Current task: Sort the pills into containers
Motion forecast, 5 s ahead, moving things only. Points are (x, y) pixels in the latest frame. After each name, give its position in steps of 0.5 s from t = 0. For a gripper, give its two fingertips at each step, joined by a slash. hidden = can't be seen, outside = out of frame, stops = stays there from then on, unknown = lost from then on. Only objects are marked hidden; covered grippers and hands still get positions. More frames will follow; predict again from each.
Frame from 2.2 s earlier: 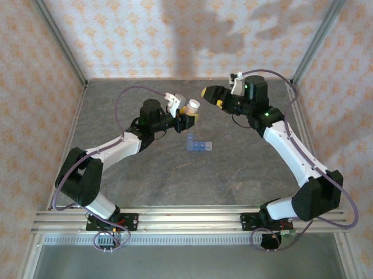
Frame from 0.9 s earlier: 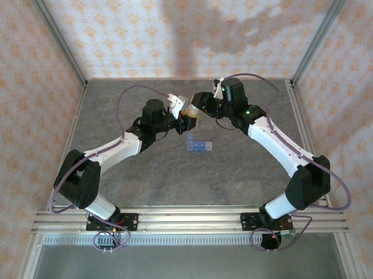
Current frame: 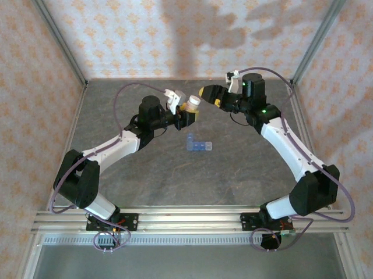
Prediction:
clear pill bottle: (191, 108) (192, 112) (192, 113) (191, 111) (191, 112) (191, 114) (192, 117) (192, 114) stops
white bottle cap: (195, 101) (195, 105) stops
robot's left gripper: (193, 107)/(198, 112) (193, 111)/(199, 116) (194, 111)/(199, 116) (194, 108)/(199, 113) (191, 111)/(196, 116) (193, 113)/(198, 119) (194, 114)/(199, 119) (195, 114)/(200, 119) (191, 110)/(197, 115) stops
robot's right gripper: (200, 93)/(210, 98) (191, 98)/(201, 104) (192, 101)/(198, 104) (196, 101)/(205, 104) (199, 96)/(210, 103) (191, 101)/(199, 106) (191, 106)/(197, 107) (194, 103)/(202, 106) (198, 101)/(207, 108) (193, 100)/(202, 106) (191, 101)/(199, 106)

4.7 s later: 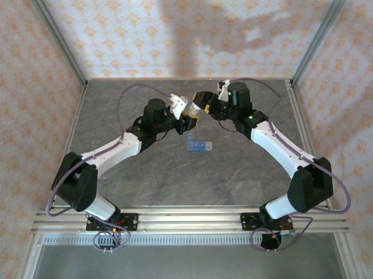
clear pill bottle: (192, 113) (192, 114) (194, 116) (196, 117) (190, 120) (185, 126) (182, 131) (180, 135) (180, 140) (181, 142) (183, 143)
white bottle cap: (196, 106) (197, 107) (198, 108) (203, 105) (222, 122) (229, 134) (232, 143) (233, 144) hidden hidden hidden
robot's left gripper: (192, 111)/(198, 117) (192, 111)/(198, 117) (195, 113)/(200, 119) (199, 117)/(203, 123) (191, 118)/(197, 124) (183, 129)/(190, 133) (181, 132)/(187, 135) (178, 136)/(184, 141) (176, 142)/(182, 147) (177, 145)/(182, 150) (180, 145)/(185, 150)
robot's right gripper: (193, 99)/(202, 106) (191, 103)/(197, 107) (196, 104)/(200, 106) (201, 102)/(205, 102) (220, 116)/(225, 118) (231, 135)/(238, 137) (228, 139)/(240, 143) (224, 130)/(238, 136) (212, 138)/(225, 142) (207, 140)/(220, 143) (205, 140)/(218, 143)

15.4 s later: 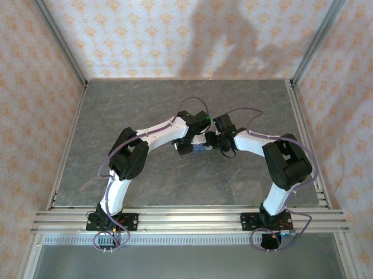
robot's right gripper: (205, 142)/(216, 145) (205, 142)/(216, 145) (205, 140)/(217, 143) (215, 135)/(226, 139) (212, 138)/(223, 141) (211, 142)/(222, 145) stops

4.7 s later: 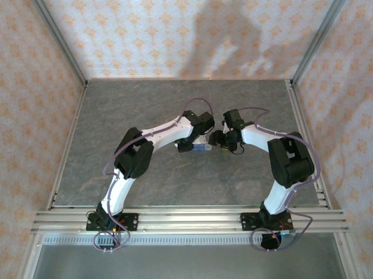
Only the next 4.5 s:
robot's right gripper: (211, 143)/(222, 147) (211, 143)/(222, 147) (211, 143)/(222, 147) (211, 143)/(222, 147) (211, 143)/(222, 147) (211, 143)/(222, 147) (211, 143)/(222, 147) (211, 143)/(222, 147) (211, 142)/(222, 146) (217, 131)/(228, 136)

